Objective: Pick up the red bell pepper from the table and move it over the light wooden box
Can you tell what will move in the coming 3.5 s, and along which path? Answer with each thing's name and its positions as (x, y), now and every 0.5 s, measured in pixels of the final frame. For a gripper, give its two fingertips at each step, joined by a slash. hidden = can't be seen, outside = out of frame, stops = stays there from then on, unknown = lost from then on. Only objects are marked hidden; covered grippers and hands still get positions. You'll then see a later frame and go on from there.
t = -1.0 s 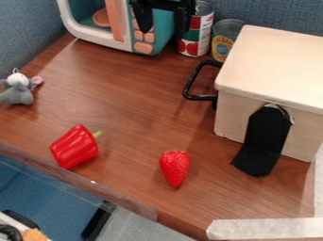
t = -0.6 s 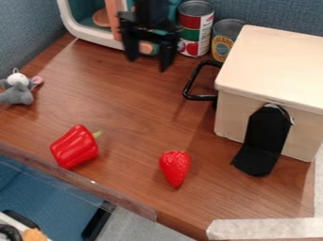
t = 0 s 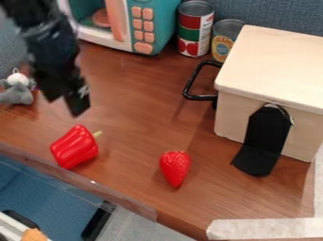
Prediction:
red bell pepper: (75, 147) (76, 147) (81, 146) (80, 146) (95, 118) (142, 58) (224, 41) (251, 56)
black robot gripper: (49, 100)/(75, 116) (39, 146)/(64, 168) (47, 153)/(74, 172) (52, 150)/(79, 166) (69, 124)/(96, 137) (116, 65)/(151, 74) (201, 49)/(243, 56) (229, 65)/(269, 72)

